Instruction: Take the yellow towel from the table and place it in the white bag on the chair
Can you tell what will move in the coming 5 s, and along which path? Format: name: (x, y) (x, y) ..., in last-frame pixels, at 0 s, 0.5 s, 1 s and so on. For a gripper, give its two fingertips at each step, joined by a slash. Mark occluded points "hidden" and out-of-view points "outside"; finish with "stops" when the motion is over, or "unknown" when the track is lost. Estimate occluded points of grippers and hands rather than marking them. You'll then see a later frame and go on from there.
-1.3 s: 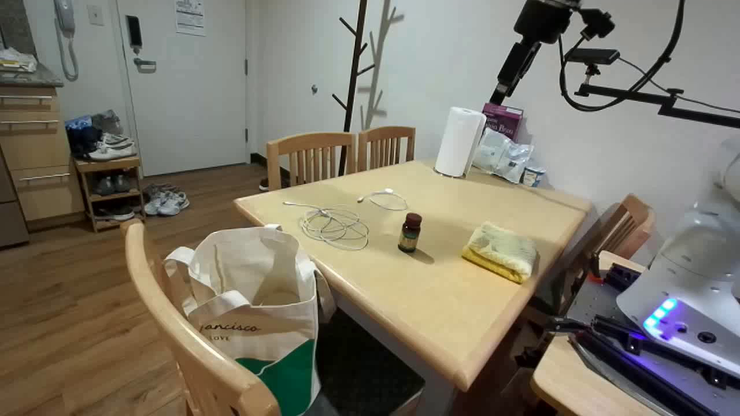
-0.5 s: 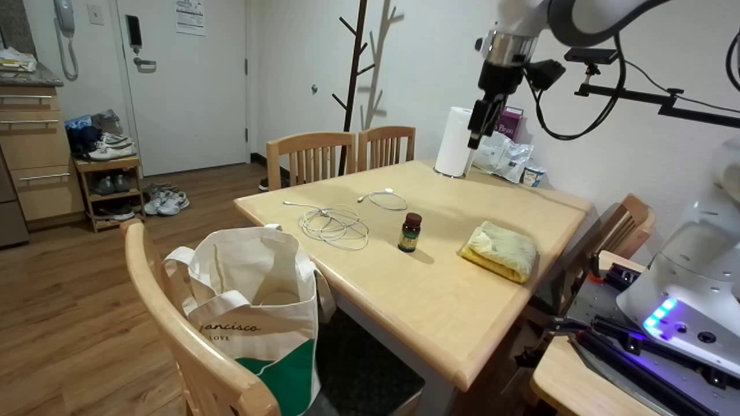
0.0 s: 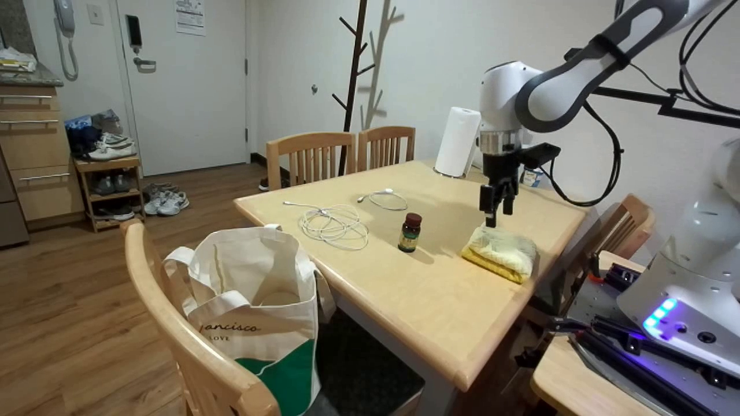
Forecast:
yellow towel: (499, 252) (499, 253) (498, 254) (495, 253) (494, 253) (494, 253) (494, 253) (494, 254) (494, 254) (495, 254) (490, 237)
gripper: (507, 213)/(491, 225) (517, 244)/(499, 256) (511, 256)/(492, 267) (493, 255)/(484, 258) (472, 210)/(472, 210) (490, 210)/(481, 214) (496, 219)/(476, 231) (497, 238)/(475, 253) (502, 255)/(480, 265) (495, 258)/(486, 262) (486, 260)/(483, 261)

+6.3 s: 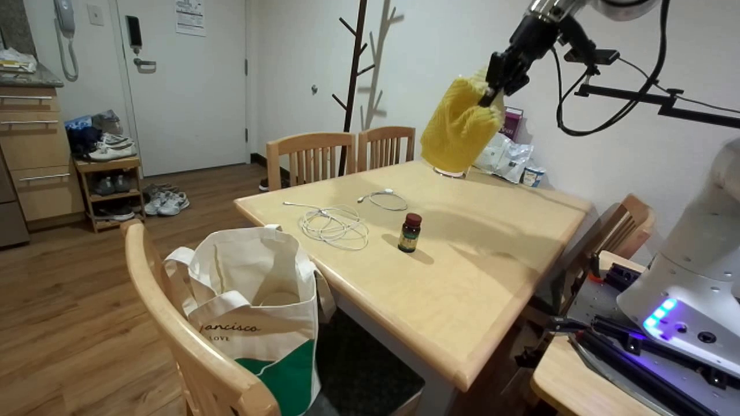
yellow towel: (461, 125) (441, 114) (421, 103) (385, 103) (319, 122) (302, 152) (284, 182) (271, 209) (274, 228) (276, 247) (281, 259)
gripper: (486, 108)/(483, 107) (477, 71)/(476, 69) (462, 85)/(461, 84) (425, 77)/(426, 76) (357, 104)/(357, 104) (341, 117)/(340, 118) (317, 144)/(315, 145) (293, 190)/(291, 191) (287, 214)/(285, 216) (299, 231)/(297, 233) (312, 241)/(310, 243)

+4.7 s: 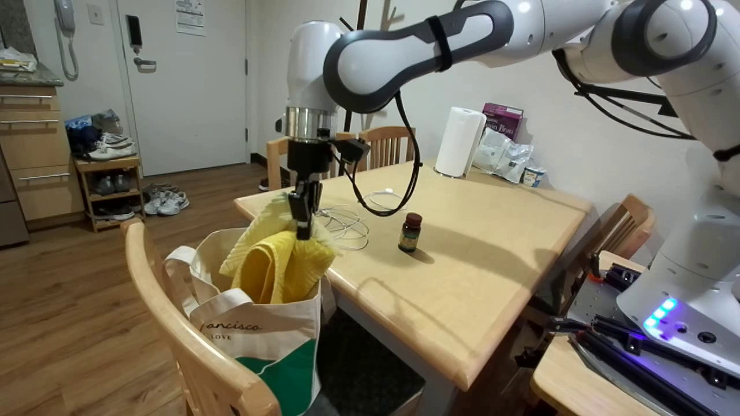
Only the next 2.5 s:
yellow towel: (277, 255) (283, 261) (278, 263) (269, 298) (264, 317) (264, 317)
gripper: (306, 236)/(304, 238) (314, 240)/(313, 242) (305, 241)/(306, 243) (294, 244)/(299, 250) (275, 231)/(281, 246) (298, 141)/(288, 149)

